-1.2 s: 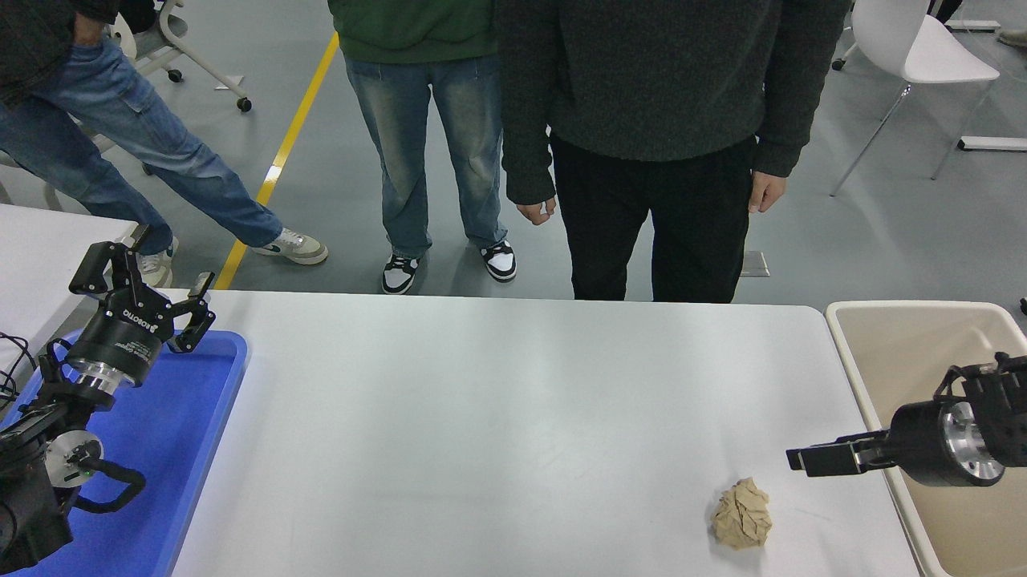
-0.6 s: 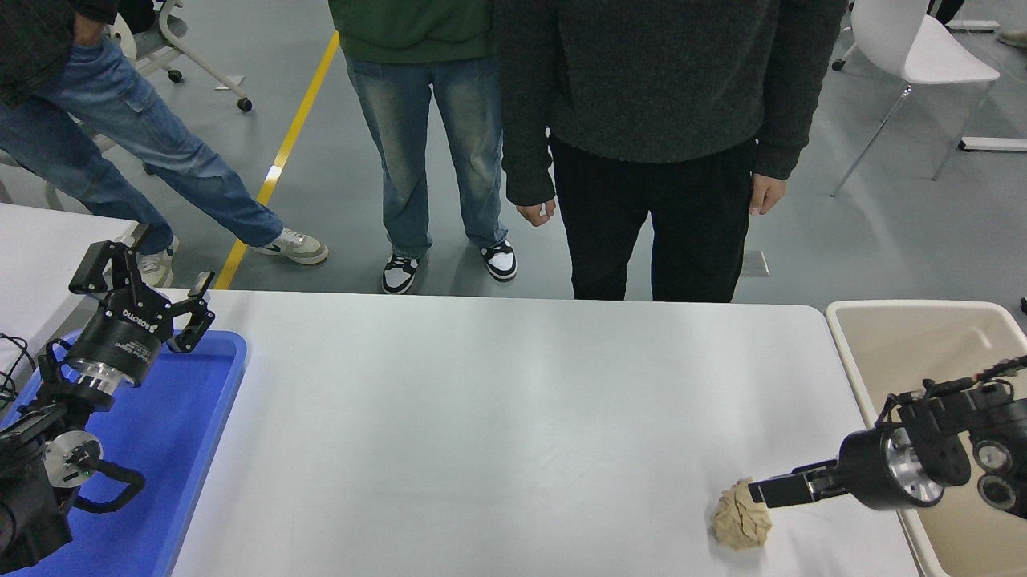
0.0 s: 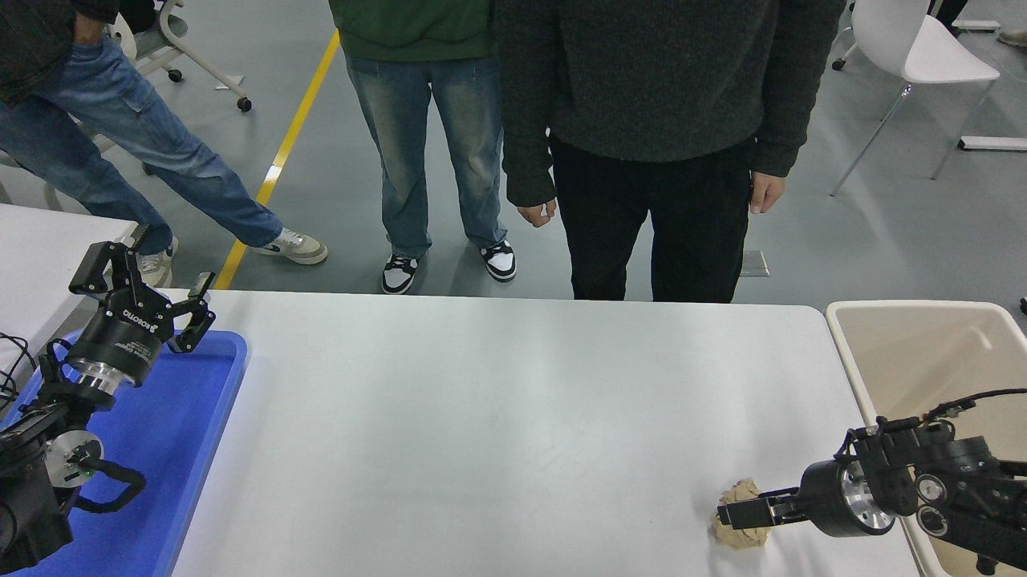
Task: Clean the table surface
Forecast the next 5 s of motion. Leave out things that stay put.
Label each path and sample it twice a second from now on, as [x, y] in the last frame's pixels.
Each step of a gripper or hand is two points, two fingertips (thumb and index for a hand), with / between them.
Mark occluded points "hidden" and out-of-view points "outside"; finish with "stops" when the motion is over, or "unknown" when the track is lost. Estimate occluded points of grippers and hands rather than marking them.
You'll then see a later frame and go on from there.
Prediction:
crumpled brown paper ball: [741, 515] [741, 515] [741, 511] [753, 514] [778, 503] [832, 452] [896, 393] [920, 371] [945, 300] [982, 239] [1012, 232]
right gripper: [732, 516]/[719, 511] [722, 518]/[711, 513] [721, 521]/[711, 514] [737, 520]/[733, 512] [759, 507]/[760, 498] [811, 455]/[813, 446] [873, 395]/[878, 385] [893, 375]/[900, 366] [916, 301]/[925, 293] [963, 235]/[972, 230] [1004, 220]/[1013, 226]

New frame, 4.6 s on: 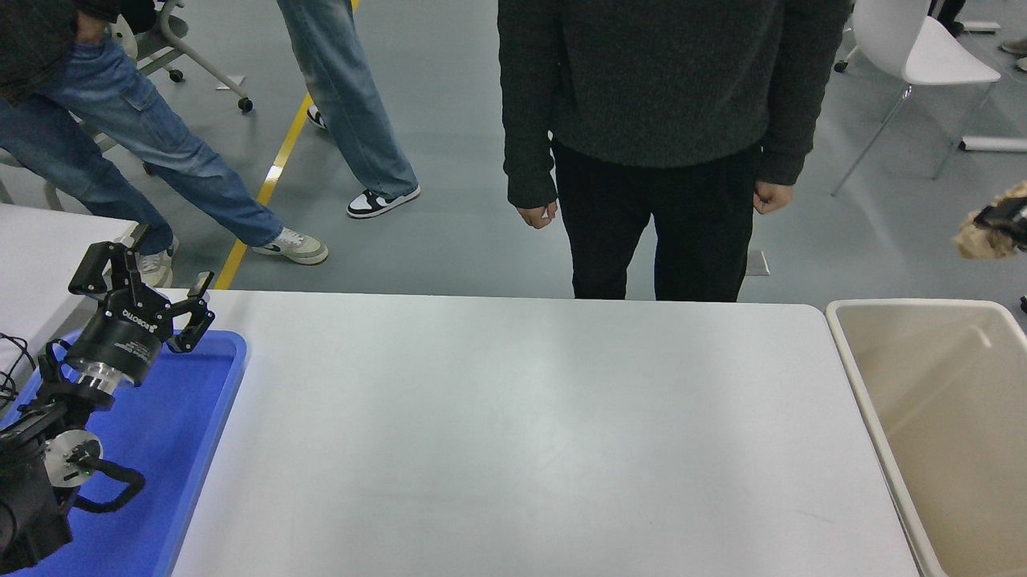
crumpled brown paper ball: [993, 224] [1019, 235] [1024, 292] hidden [1017, 404] [1006, 413] [1001, 415] hidden hidden hidden hidden
right gripper: [977, 220]/[987, 215] [1014, 220]/[1023, 231] [1003, 282]/[1025, 297] [977, 353]/[1022, 362] [949, 397]/[1012, 404] [944, 399]/[1007, 410] [951, 385]/[1012, 409] [954, 369]/[1012, 407] [952, 340]/[999, 373] [923, 282]/[939, 322] [851, 237]/[832, 302]
left hand: [555, 213]/[544, 226] [557, 213]/[546, 226] [555, 212]/[544, 224] [554, 211]/[543, 224] [553, 210]/[544, 223] [552, 211]/[542, 223] [557, 214]/[548, 227] [602, 221]/[593, 235] [766, 221]/[752, 237] [921, 222]/[902, 237] [892, 232]/[877, 238]
right hand: [756, 205]/[762, 212] [757, 205]/[769, 215] [754, 204]/[763, 212] [752, 200]/[759, 207] [751, 200]/[757, 207] [750, 202]/[756, 208] [758, 203]/[764, 210] [800, 206]/[807, 215] [846, 212]/[855, 223] outside outside

